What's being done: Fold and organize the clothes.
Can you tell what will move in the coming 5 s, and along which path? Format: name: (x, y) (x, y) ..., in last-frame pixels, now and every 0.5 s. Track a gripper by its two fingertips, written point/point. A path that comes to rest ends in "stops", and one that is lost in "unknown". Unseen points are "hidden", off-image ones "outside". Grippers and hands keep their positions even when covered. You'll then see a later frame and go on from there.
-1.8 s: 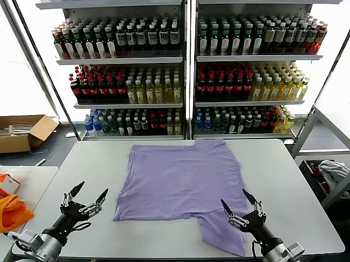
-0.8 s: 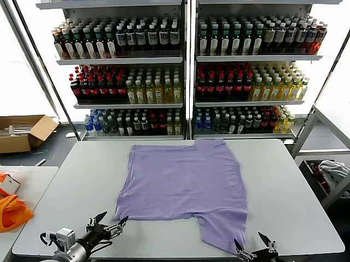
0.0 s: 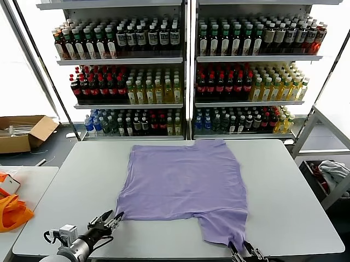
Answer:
purple T-shirt: (187, 187) (187, 186) (187, 187) (186, 188) (184, 187) (182, 179) (182, 174) (183, 173) (183, 174) (182, 174) (182, 177)
robot's left gripper: (115, 214)/(124, 215) (122, 217)/(123, 217) (121, 216)/(122, 216) (115, 213)/(117, 213) (116, 206)/(117, 207) (116, 187)/(117, 187) (117, 173)/(119, 173) (112, 176)/(123, 176) (114, 187)/(132, 188) (122, 194)/(129, 195) (126, 200)/(127, 200)
robot's right gripper: (237, 244)/(229, 246) (232, 241)/(230, 242) (232, 238)/(230, 239) (232, 238)/(230, 238) (232, 206)/(230, 207) (231, 177)/(230, 178) (226, 162)/(224, 163) (244, 164)/(230, 165) (250, 188)/(231, 189) (240, 199)/(232, 199) (236, 203)/(235, 203)

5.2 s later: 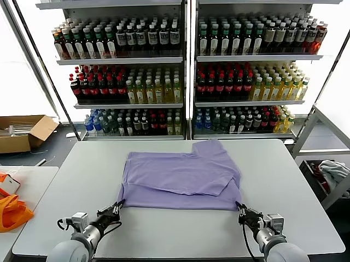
purple T-shirt: (182, 179) (178, 196) (174, 202) (174, 202) (174, 202) (174, 202) (174, 202) (174, 202) (173, 201) (172, 204) (172, 210)
robot's left gripper: (124, 204)/(126, 204) (112, 226)/(113, 226) (92, 226)/(103, 226) (83, 202)/(104, 205) (100, 179)/(118, 181) (109, 168)/(126, 169) (117, 171)/(127, 173) (122, 174)/(124, 174) (119, 168)/(120, 168) (117, 170)/(118, 170) (112, 189)/(113, 189)
robot's right gripper: (238, 207)/(236, 207) (237, 223)/(235, 224) (245, 219)/(232, 223) (241, 177)/(222, 184) (226, 151)/(210, 156) (216, 153)/(201, 156) (210, 158)/(199, 160) (203, 157)/(201, 157) (203, 150)/(202, 150) (214, 164)/(212, 164) (221, 193)/(219, 193)

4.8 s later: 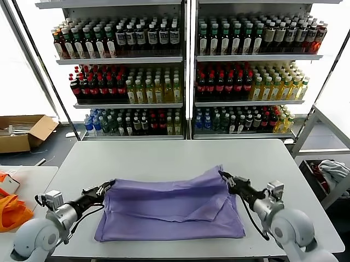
purple T-shirt: (172, 208) (172, 213) (172, 216) (172, 216) (168, 216) (157, 215) (122, 210) (88, 205) (105, 209) (111, 211) (112, 211)
robot's left gripper: (115, 181)/(116, 181) (107, 196)/(111, 197) (88, 201)/(105, 202) (90, 211)/(112, 206) (103, 216)/(117, 212) (109, 213)/(111, 213) (53, 190)/(54, 190) (38, 165)/(40, 166) (112, 183)/(113, 183) (134, 196)/(139, 197) (99, 178)/(118, 182)
robot's right gripper: (220, 179)/(219, 179) (226, 199)/(222, 200) (253, 181)/(236, 184) (262, 184)/(239, 188) (262, 185)/(239, 188) (261, 182)/(239, 185) (260, 180)/(238, 184) (260, 182)/(237, 185) (263, 184)/(240, 187) (262, 182)/(240, 185) (259, 182)/(237, 185)

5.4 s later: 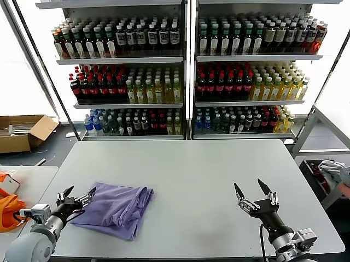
purple T-shirt: (112, 211) (113, 211) (99, 207) (59, 195) (50, 192) (98, 199) (142, 201) (149, 204) (149, 204) (155, 204) (170, 204)
robot's left gripper: (75, 185)/(97, 186) (86, 198)/(101, 197) (87, 198)/(90, 197) (23, 180)/(25, 179) (48, 174)/(50, 174) (134, 196)/(135, 195) (166, 187)/(169, 186) (142, 177)/(156, 174) (112, 177)/(130, 171) (102, 179)/(120, 172) (100, 182)/(118, 174)
robot's right gripper: (256, 181)/(233, 185) (253, 178)/(230, 182) (254, 177)/(231, 181) (249, 176)/(227, 181) (251, 176)/(229, 182) (248, 184)/(226, 190) (230, 195)/(209, 200) (201, 200)/(180, 205) (188, 207)/(169, 212) (180, 209)/(173, 211) (203, 203)/(200, 204)

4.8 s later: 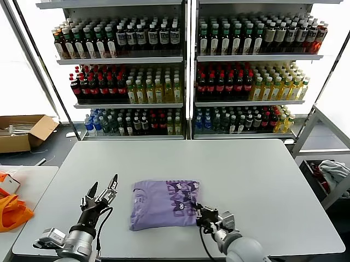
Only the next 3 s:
purple T-shirt: (165, 204) (177, 204) stops
robot's left gripper: (99, 181)/(117, 174) (97, 182)/(115, 175) (91, 186)/(111, 179) (85, 184)/(108, 182) (78, 170)/(103, 172) (70, 169)/(95, 172) (58, 170)/(84, 174)
robot's right gripper: (193, 206)/(191, 206) (215, 193)/(206, 198) (196, 181)/(177, 191) (184, 184)/(165, 194) (211, 159)/(190, 166) (231, 170)/(209, 175) (228, 176)/(205, 182)

